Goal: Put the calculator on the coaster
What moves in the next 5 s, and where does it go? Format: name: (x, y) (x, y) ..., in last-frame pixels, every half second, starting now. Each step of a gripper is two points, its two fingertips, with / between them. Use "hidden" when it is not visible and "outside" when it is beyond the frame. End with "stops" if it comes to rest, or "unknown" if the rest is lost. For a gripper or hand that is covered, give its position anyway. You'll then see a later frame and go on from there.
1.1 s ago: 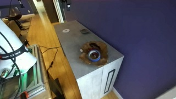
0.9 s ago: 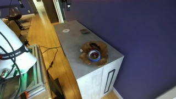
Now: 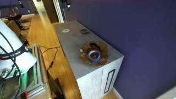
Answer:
gripper: (69, 11)/(65, 9) (69, 11)/(64, 9) (69, 14)/(64, 11) (69, 17)/(64, 14) (68, 19)/(63, 16) (64, 29)/(63, 24) (66, 30)/(65, 24) (74, 32)/(74, 25) (77, 33)/(77, 26) (80, 32)/(80, 26) (84, 33)/(83, 27)

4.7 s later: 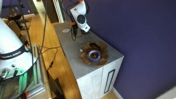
dark gray calculator: (84, 31) (84, 31) (84, 31) (84, 31) (84, 31) (83, 31) (77, 30) (71, 28) (64, 26) (61, 26) (64, 29)
gripper: (83, 32)/(82, 26) (84, 33)/(83, 28) (85, 34)/(84, 30) (85, 33)/(85, 31) (85, 31)/(85, 30) (79, 29)/(78, 28) (72, 27)/(72, 26) (66, 24)/(66, 23) (65, 25)/(64, 24) (65, 26)/(64, 25) (68, 29)/(68, 29)

